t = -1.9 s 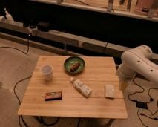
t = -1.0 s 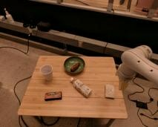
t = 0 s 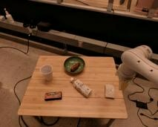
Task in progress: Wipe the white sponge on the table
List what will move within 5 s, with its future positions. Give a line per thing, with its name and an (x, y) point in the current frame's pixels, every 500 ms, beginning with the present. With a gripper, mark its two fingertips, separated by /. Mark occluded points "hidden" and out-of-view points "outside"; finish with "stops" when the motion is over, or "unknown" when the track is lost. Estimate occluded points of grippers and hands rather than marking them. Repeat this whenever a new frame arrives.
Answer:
robot's right gripper: (122, 90)/(118, 76) (122, 90)/(117, 76) (119, 90)/(110, 76) (116, 89)/(107, 76) (119, 90)/(106, 81) (120, 91)/(106, 84) (121, 90)/(107, 85) (119, 94)/(106, 90) (119, 94)/(105, 91) (116, 95)/(103, 91) (117, 95)/(104, 91)

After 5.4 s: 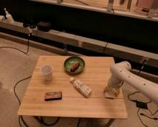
white sponge: (110, 91) (110, 92) (111, 92) (111, 92) (113, 89) (113, 83) (105, 80) (102, 87) (99, 95) (102, 101) (107, 104)
robot's right gripper: (118, 95)/(105, 91) (119, 94)/(106, 90) (117, 94)/(106, 91) (114, 94)/(108, 91) (118, 92)/(112, 90) (117, 83)/(110, 81) (108, 82)/(102, 80) (104, 89)/(97, 88) (102, 96)/(95, 94) (105, 102)/(98, 100) (111, 106)/(104, 103)

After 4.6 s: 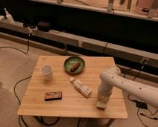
white sponge: (102, 102) (108, 105) (117, 98) (114, 88) (107, 86) (102, 88) (100, 94) (103, 101) (108, 105) (113, 105) (113, 97)
robot's right gripper: (106, 103)/(99, 101) (112, 106)/(105, 103) (120, 98)/(114, 94) (117, 89)/(111, 85) (110, 86)/(104, 83) (104, 88)/(98, 86) (102, 95)/(95, 93) (106, 102)/(99, 100) (112, 107)/(104, 104) (118, 107)/(111, 103) (117, 97)/(111, 93)

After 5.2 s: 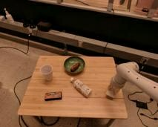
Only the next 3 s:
white sponge: (112, 92) (107, 90) (102, 91) (101, 101) (105, 106) (112, 106) (119, 102)
robot's right gripper: (115, 93)/(108, 89) (110, 91)/(104, 88) (105, 91)/(99, 89) (104, 100)/(98, 98) (109, 107)/(102, 104) (115, 109)/(108, 106) (122, 100)/(115, 96)

